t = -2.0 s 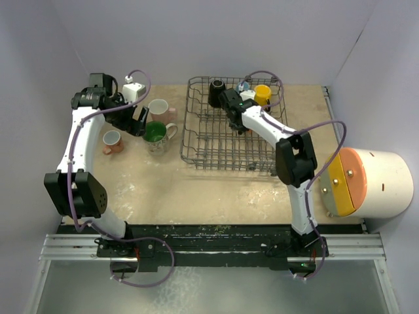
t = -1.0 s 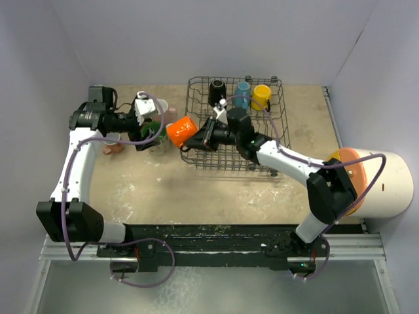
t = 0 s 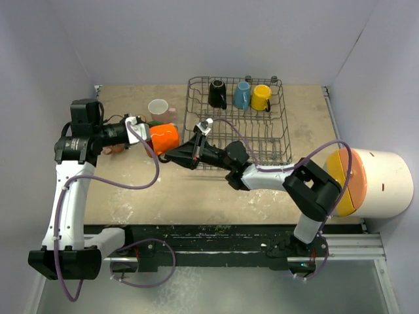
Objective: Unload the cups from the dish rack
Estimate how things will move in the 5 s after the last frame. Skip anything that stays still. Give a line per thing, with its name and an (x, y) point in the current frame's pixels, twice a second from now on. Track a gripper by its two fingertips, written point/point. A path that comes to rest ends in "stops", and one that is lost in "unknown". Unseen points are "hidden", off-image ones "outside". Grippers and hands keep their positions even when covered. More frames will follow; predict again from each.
orange mug: (164, 139) (158, 140) (137, 146) (132, 158) stops
robot's left gripper: (156, 128)/(157, 132) (152, 128)/(152, 129) (127, 141)/(128, 142) (123, 153)/(123, 154) (119, 151)/(126, 157) (120, 133)/(135, 147) (125, 128)/(142, 141) (131, 130)/(146, 141) (133, 132)/(148, 142) stops
robot's right gripper: (165, 154)/(164, 156) (175, 143)/(170, 156) (210, 123)/(222, 135) (222, 133)/(239, 144) (226, 127)/(246, 137) (223, 97)/(245, 103) (220, 104)/(239, 105) (218, 105)/(232, 106) (217, 100)/(228, 100) (219, 102)/(222, 102) (218, 102)/(220, 102)

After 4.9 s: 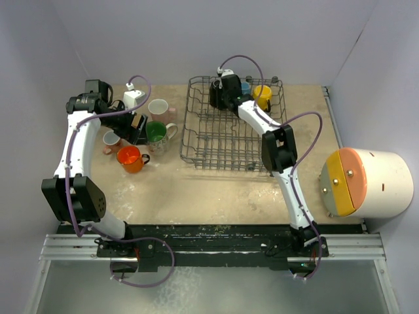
black mug: (218, 94) (212, 85) (202, 122) (187, 137) (173, 140) (168, 140) (166, 146) (159, 158) (158, 167) (161, 165) (163, 165)
robot's left gripper: (135, 132)/(149, 142) (133, 126)/(148, 140) (146, 128)/(156, 145) (153, 132)/(159, 152) (156, 130)/(160, 148) (157, 130)/(157, 130) (157, 138)/(157, 138) (144, 151)/(145, 151) (152, 160)/(153, 161) (155, 158)/(155, 159) (151, 131)/(164, 149)
robot's right gripper: (218, 103)/(220, 102) (212, 89)/(214, 89) (204, 132)/(206, 133) (186, 149)/(187, 151) (176, 151)/(175, 153) (166, 150)/(165, 152) (174, 147)/(168, 160) (219, 137)/(222, 153) (243, 119)/(257, 133) (237, 108)/(258, 115) (236, 94)/(256, 97)

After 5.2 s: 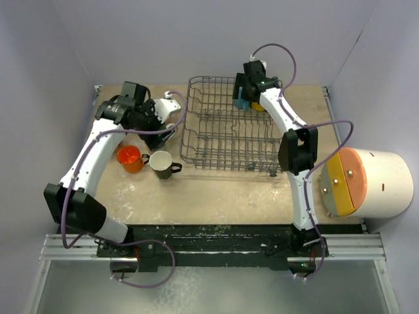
blue mug: (242, 96) (242, 96) (242, 96) (241, 93) (233, 89) (216, 104) (197, 135) (185, 148) (175, 150) (175, 158) (179, 173)
robot's left gripper: (150, 127)/(163, 146) (149, 130)/(162, 149) (149, 133)/(162, 153) (149, 135)/(161, 155) (149, 131)/(162, 152) (156, 133)/(166, 156) (158, 135)/(165, 162) (161, 134)/(167, 160) (163, 137)/(166, 151) (166, 142)/(166, 145) (177, 161)/(177, 163)
robot's right gripper: (239, 97)/(258, 100) (239, 104)/(254, 106) (240, 105)/(247, 106) (242, 105)/(244, 105) (234, 86)/(237, 86) (215, 133)/(217, 133) (195, 151)/(196, 152) (182, 159)/(182, 161) (171, 166)/(170, 167) (172, 164)/(170, 174) (238, 123)/(254, 135)

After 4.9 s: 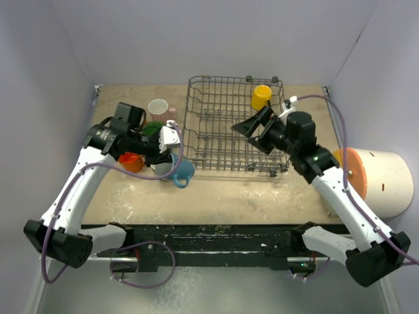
blue mug: (179, 171) (183, 187) (187, 188) stops
yellow mug: (261, 98) (261, 98) (261, 98) (261, 98) (261, 98) (261, 98) (261, 98) (260, 96) (253, 81) (223, 116) (200, 144)
robot's left gripper: (174, 158)/(174, 160) (184, 177)/(184, 179) (186, 179)/(186, 181) (190, 170)/(190, 182) (190, 151)/(191, 176) (183, 149)/(186, 173) (181, 152)/(184, 173) (181, 151)/(184, 173) (174, 147)/(179, 173) (171, 136)/(176, 165) (175, 129)/(180, 157)
robot's right gripper: (234, 127)/(247, 139) (252, 126)/(274, 135) (254, 122)/(277, 130) (254, 110)/(274, 116) (257, 99)/(275, 105) (255, 106)/(271, 110) (259, 106)/(264, 107) (259, 104)/(261, 105) (259, 83)/(262, 83) (219, 137)/(220, 138) (199, 163)/(199, 164)

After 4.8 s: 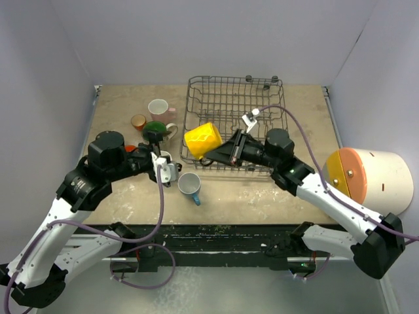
yellow mug: (203, 141) (193, 149) (187, 151) (192, 163) (204, 178) (219, 187) (222, 191) stops
robot's left gripper: (172, 132)/(177, 161) (176, 130)/(180, 154) (179, 131)/(181, 140) (184, 143)/(184, 144) (206, 164)/(206, 165) (219, 181)/(219, 182) (221, 175)/(219, 188) (220, 153)/(218, 177) (134, 124)/(153, 140) (132, 153)/(152, 163) (134, 157)/(152, 165)
robot's right gripper: (206, 154)/(207, 155) (196, 165)/(196, 166) (190, 167)/(189, 168) (210, 159)/(209, 167) (252, 142)/(275, 153) (283, 152)/(308, 166) (283, 153)/(308, 167) (281, 151)/(306, 164) (272, 158)/(297, 167) (273, 150)/(298, 158) (286, 158)/(311, 166)

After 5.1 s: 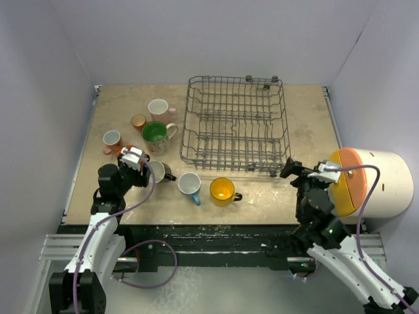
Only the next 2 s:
black mug: (160, 172) (167, 177) stops
robot's left gripper: (136, 163)/(151, 169) (125, 169)/(148, 173) stops
robot's right gripper: (289, 157)/(314, 165) (292, 162)/(317, 169) (284, 164)/(309, 168) (289, 161)/(314, 169) (288, 161)/(312, 168)

